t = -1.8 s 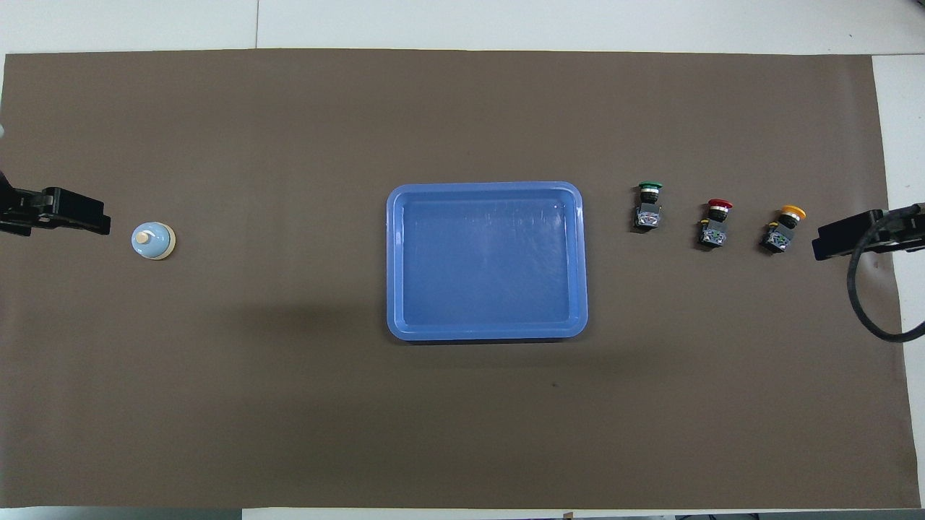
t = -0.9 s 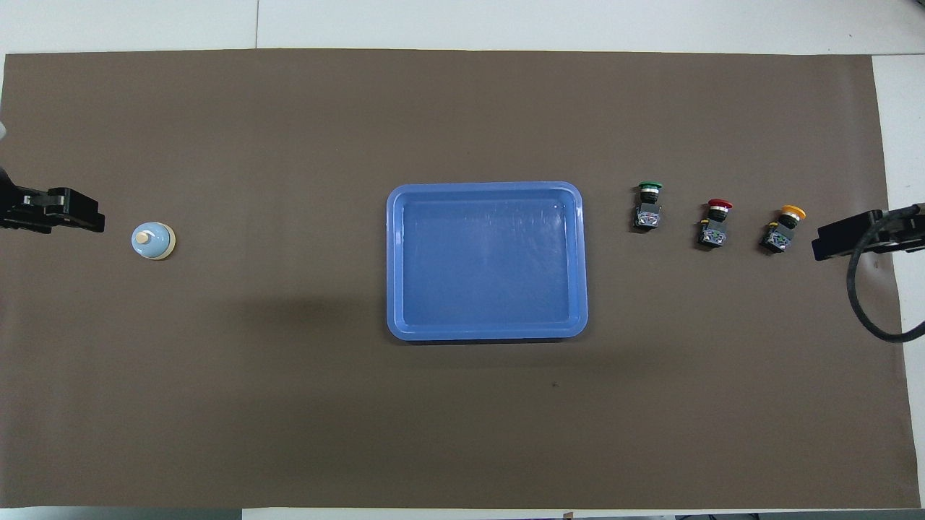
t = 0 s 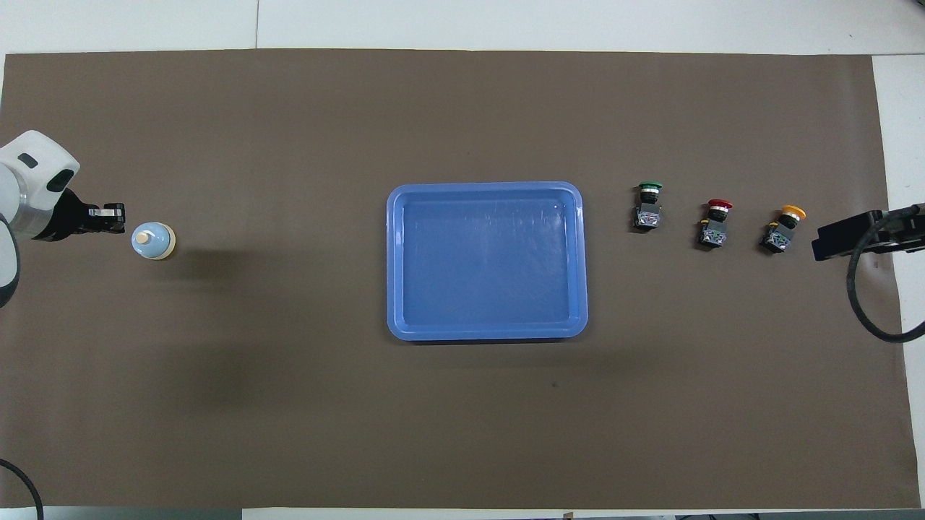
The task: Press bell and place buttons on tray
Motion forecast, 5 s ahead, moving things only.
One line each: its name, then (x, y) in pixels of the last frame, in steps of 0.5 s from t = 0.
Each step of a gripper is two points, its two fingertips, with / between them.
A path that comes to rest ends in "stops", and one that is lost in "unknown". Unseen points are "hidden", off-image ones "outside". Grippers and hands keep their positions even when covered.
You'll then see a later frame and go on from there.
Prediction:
robot's left gripper: (114, 224)/(114, 224) (134, 231)/(134, 231) (139, 232)/(137, 232) (133, 227)/(82, 231) (116, 263)/(46, 268) (116, 255)/(46, 260) stops
robot's right gripper: (908, 241)/(822, 249) (908, 241)/(822, 249) (908, 241)/(822, 249) (908, 241)/(822, 249) (917, 242)/(831, 249) (870, 228)/(791, 236) (725, 215)/(666, 219) (679, 207)/(629, 212) (668, 209)/(631, 212) (660, 207)/(636, 209) (600, 194)/(574, 195)

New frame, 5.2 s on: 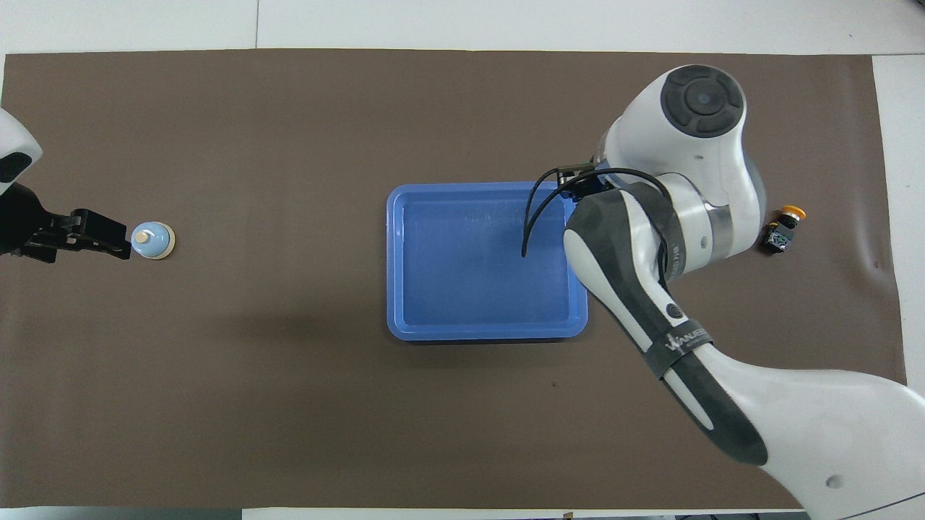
red push button: hidden (714, 224) (714, 224) hidden (714, 224) (714, 224) (716, 224) (729, 223) (725, 207) (589, 201) (501, 237)
robot's right gripper: (565, 206)/(539, 207) (542, 224)/(518, 224) (552, 232)/(516, 229) (649, 204)/(590, 197) (752, 206)/(696, 196) (743, 236)/(693, 224) (751, 237)/(704, 223) (737, 230)/(717, 224) (724, 203)/(702, 198) (587, 210)/(564, 204) (503, 240)/(481, 235)

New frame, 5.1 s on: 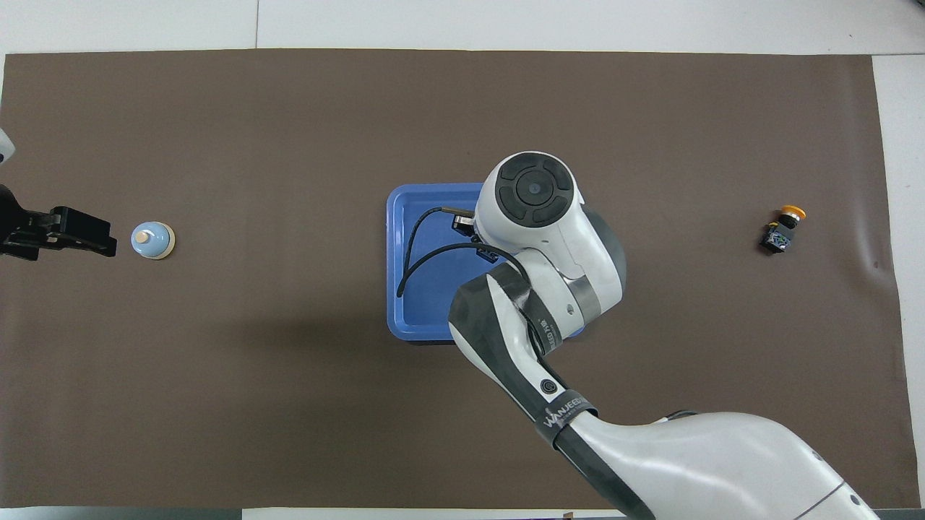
yellow push button: (782, 230) (782, 230) (782, 230) hidden hidden (782, 230) (782, 230) (781, 230) (777, 229) (756, 217) (671, 172)
robot's right gripper: (498, 241)/(476, 236) (491, 248)/(470, 243) (501, 256)/(458, 246) (607, 203)/(549, 190) (766, 191)/(706, 179) (827, 224)/(772, 206) (821, 239)/(771, 215) (804, 244)/(758, 219) (784, 237)/(764, 227) (762, 218)/(740, 210) (624, 199)/(597, 191)

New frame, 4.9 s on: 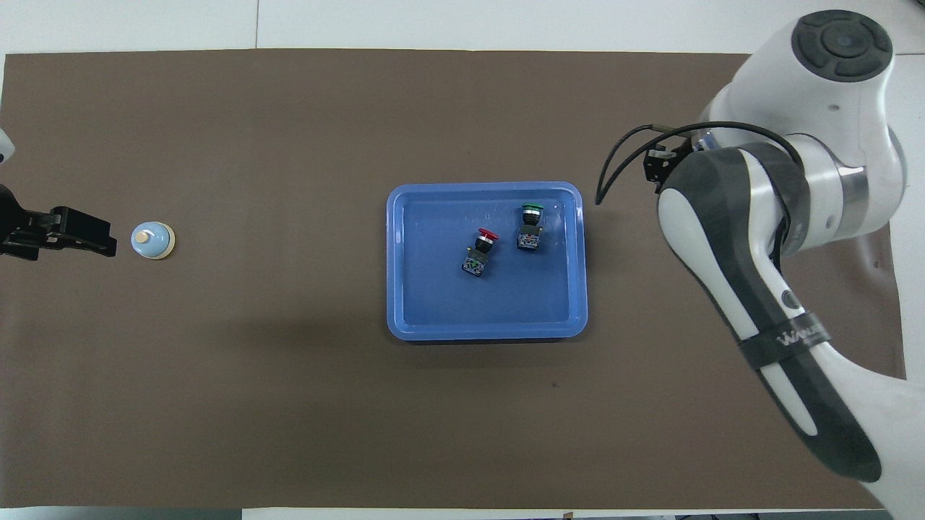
yellow push button: (671, 172) hidden hidden hidden (429, 247) stops
robot's right gripper: (656, 194)/(630, 187) (497, 232)/(471, 225) (437, 246)/(415, 240) (438, 254)/(417, 248) (456, 256)/(411, 238) (558, 210)/(505, 192) (709, 184)/(648, 183) (784, 201)/(718, 209) (884, 235)/(804, 243) (864, 231)/(782, 244) (868, 229)/(788, 238)

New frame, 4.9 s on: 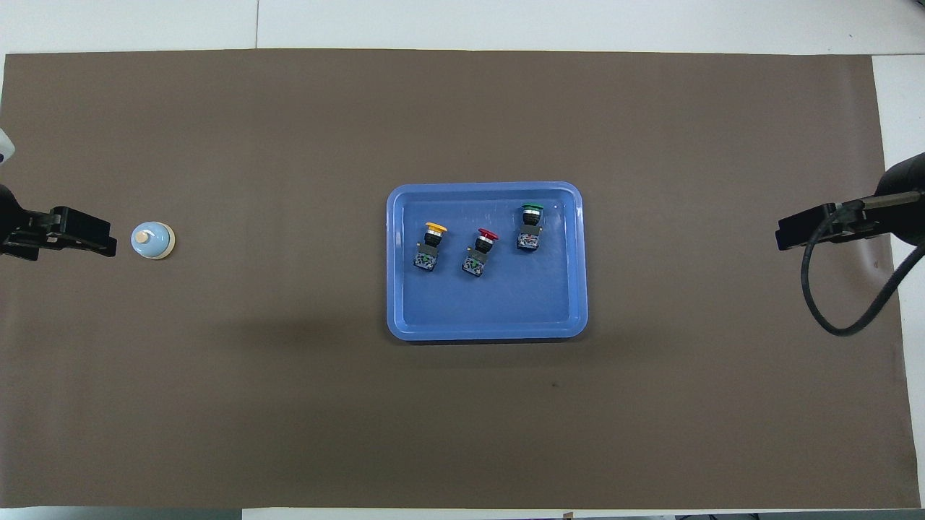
robot's left gripper: (104, 246)/(31, 251) (104, 246)/(31, 251) (104, 246)/(31, 251) (104, 246)/(31, 251) (104, 246)/(31, 251) (104, 246)/(31, 251) (104, 246)/(31, 251) (103, 248)/(65, 252) (109, 256)/(108, 256) (127, 241)/(126, 241) (139, 237)/(139, 237)
robot's right gripper: (864, 228)/(784, 239) (871, 230)/(790, 236) (871, 229)/(790, 236) (873, 230)/(794, 234) (874, 233)/(795, 237) (874, 233)/(795, 237) (874, 233)/(795, 237) (874, 233)/(795, 237) (879, 233)/(799, 237) (890, 233)/(808, 237) (892, 234)/(809, 239)

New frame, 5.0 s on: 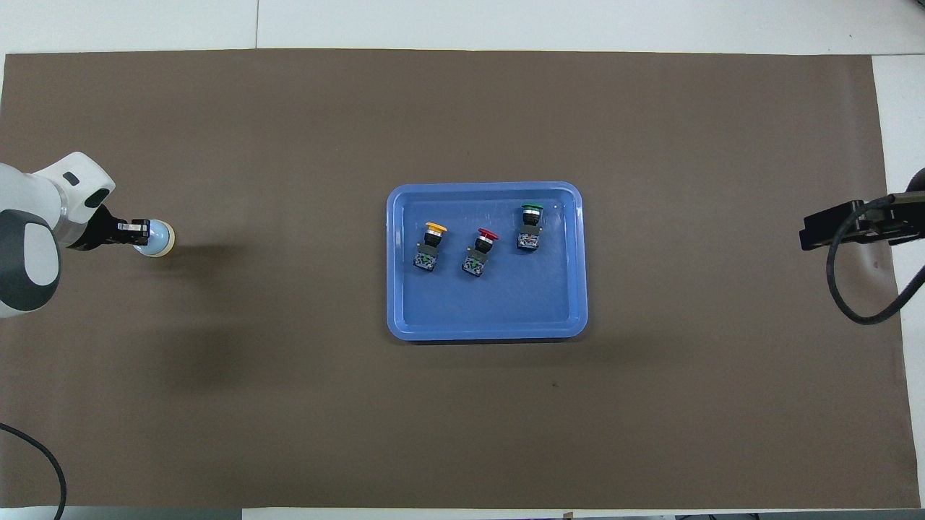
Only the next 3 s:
robot's left gripper: (139, 237)/(139, 237) (115, 237)/(102, 237) (93, 268)/(27, 267) (115, 266)/(47, 264) (112, 258)/(43, 257) (120, 258)/(51, 256) (117, 246)/(44, 246)

